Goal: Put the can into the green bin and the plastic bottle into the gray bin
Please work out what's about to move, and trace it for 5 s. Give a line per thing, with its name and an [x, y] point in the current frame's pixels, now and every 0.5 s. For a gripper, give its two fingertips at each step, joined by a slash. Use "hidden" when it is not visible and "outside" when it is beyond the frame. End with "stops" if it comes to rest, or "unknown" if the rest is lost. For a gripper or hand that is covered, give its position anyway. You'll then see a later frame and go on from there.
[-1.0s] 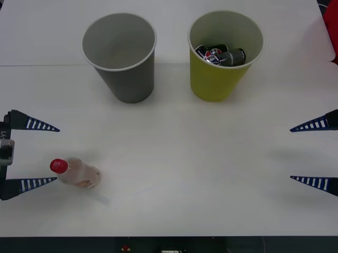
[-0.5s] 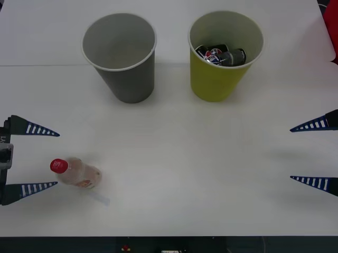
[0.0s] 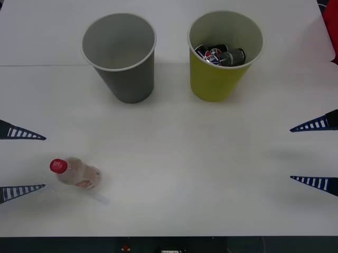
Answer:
clear plastic bottle with red cap: [77, 173] [77, 173] [77, 173] [77, 173] [78, 172] [79, 172] [79, 171] [80, 166] [81, 159] [82, 145] [74, 121]
robot's left gripper: [43, 185]/[44, 142] [38, 191]/[38, 149] [44, 190]/[40, 150] [54, 191]/[47, 155] [77, 186]/[68, 154] [91, 187]/[83, 155] [95, 180]/[90, 161] [93, 173]/[92, 167] [91, 165]/[90, 159] [94, 158]/[93, 152] [92, 137]/[89, 131]

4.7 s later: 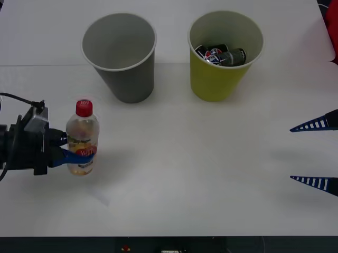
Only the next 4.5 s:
clear plastic bottle with red cap: [82, 140] [70, 111] [59, 82] [64, 30] [86, 8] [101, 15] [109, 32] [117, 49] [121, 56] [122, 58]
robot's left gripper: [93, 151]/[92, 145] [88, 128]/[85, 123] [72, 97]/[67, 93] [75, 42]/[70, 39] [95, 19]/[90, 16] [105, 17]/[101, 15] [118, 24]/[96, 9] [106, 35]/[88, 17] [74, 83]/[62, 51] [54, 136]/[47, 95]

